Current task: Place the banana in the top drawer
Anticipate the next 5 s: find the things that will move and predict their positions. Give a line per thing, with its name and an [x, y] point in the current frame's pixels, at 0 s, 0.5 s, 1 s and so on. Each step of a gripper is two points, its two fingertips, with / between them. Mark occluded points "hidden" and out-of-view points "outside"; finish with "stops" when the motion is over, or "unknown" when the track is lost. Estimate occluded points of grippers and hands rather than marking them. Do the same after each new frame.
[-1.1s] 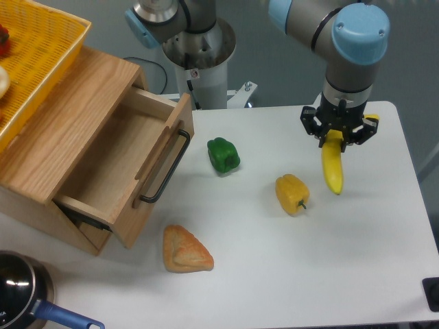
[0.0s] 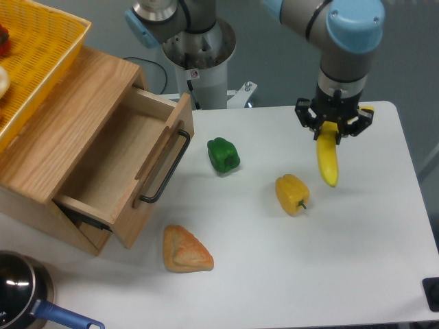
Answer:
yellow banana: [332, 146] [283, 134] [233, 121] [173, 121] [142, 129] [130, 137] [125, 142] [122, 147] [111, 144] stops
gripper: [330, 139]/[325, 138] [300, 123]/[294, 122] [241, 113]/[235, 112] [169, 114]/[163, 113] [142, 123]/[137, 122] [133, 130]/[127, 129] [131, 135]/[121, 132] [138, 135]/[113, 128] [143, 135]/[111, 126] [151, 133]/[118, 124] [188, 130]/[146, 120]

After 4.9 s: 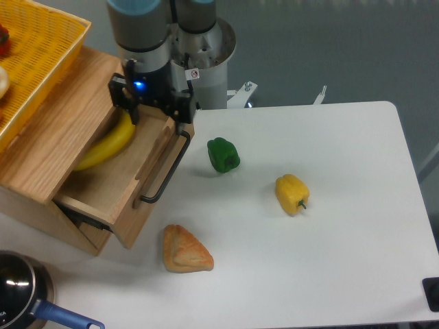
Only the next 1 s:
gripper: [174, 130]/[138, 121] [236, 126]/[193, 120] [290, 133]/[247, 125]

